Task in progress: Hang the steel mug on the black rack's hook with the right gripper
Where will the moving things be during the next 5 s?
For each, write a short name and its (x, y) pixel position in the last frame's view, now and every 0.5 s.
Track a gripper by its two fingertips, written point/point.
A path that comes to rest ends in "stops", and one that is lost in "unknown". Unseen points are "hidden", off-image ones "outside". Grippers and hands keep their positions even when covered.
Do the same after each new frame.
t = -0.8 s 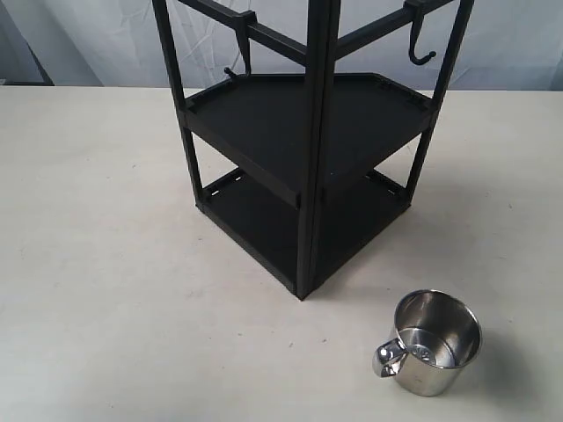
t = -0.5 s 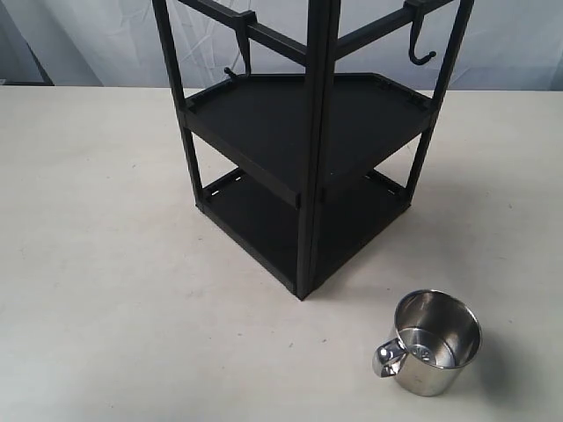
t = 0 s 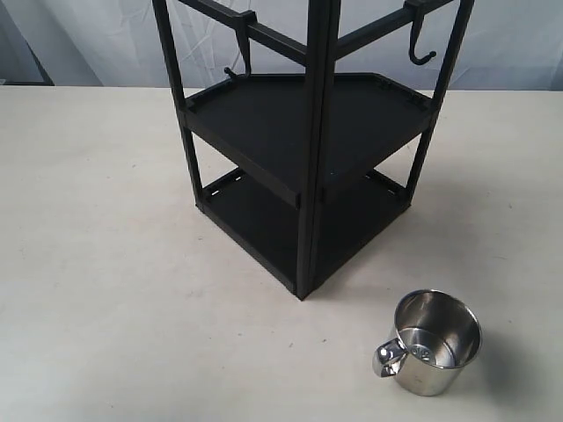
steel mug: (433, 343) (433, 343) (433, 343) (433, 343) (433, 343) (439, 334) (419, 324) (426, 283) (432, 205) (423, 159) (414, 126)
robot's right gripper: outside (559, 285)/(559, 285) (489, 408)/(504, 350) (448, 376)/(460, 324) (440, 389)/(451, 337) (442, 360)/(443, 355) (413, 349)/(415, 346) (454, 297)/(456, 295) (458, 177)/(459, 177) (447, 162)/(449, 162) (447, 110)/(448, 111)

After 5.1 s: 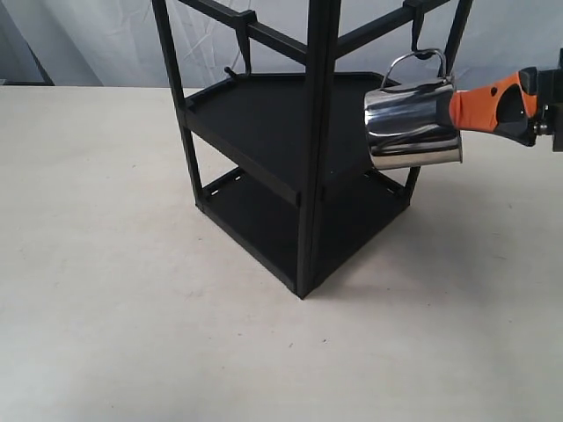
steel mug: (413, 119) (413, 114) (408, 108) stops
robot's right gripper: (441, 111)/(442, 112) (438, 119)/(440, 121) (435, 147)/(451, 154) (442, 149)/(459, 154) (471, 161)/(497, 161) (517, 161)/(517, 161) (522, 148)/(523, 148) outside outside outside outside

